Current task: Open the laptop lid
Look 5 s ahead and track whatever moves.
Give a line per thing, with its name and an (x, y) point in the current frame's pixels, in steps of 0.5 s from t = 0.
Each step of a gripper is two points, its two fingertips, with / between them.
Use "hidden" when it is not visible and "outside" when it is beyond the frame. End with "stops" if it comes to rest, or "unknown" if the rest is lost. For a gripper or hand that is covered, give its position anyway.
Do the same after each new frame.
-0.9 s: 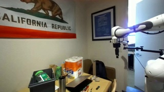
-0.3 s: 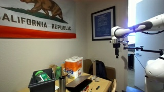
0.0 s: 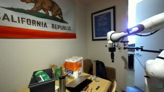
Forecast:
laptop with gray lid: (79, 84) (79, 84) (79, 84) (79, 84) (79, 84) (79, 83) (79, 83) (78, 83) (78, 82) (77, 81) (77, 80)
gripper: (113, 60)/(113, 62) (104, 69)/(104, 71) (99, 75)/(98, 77) (95, 80)/(94, 83) (91, 83)/(90, 87) (88, 82)/(85, 85) (87, 81)/(84, 85) (86, 78)/(83, 81) (83, 73)/(80, 76) (80, 71)/(77, 74) (78, 70)/(75, 73)

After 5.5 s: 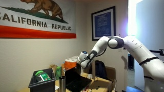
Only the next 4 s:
gripper: (77, 68)/(74, 71) (77, 67)/(74, 70) (76, 66)/(73, 69) (76, 66)/(73, 69) (76, 66)/(73, 69) (79, 63)/(75, 66) (82, 61)/(79, 64) (88, 60)/(86, 62) (92, 63)/(90, 64)

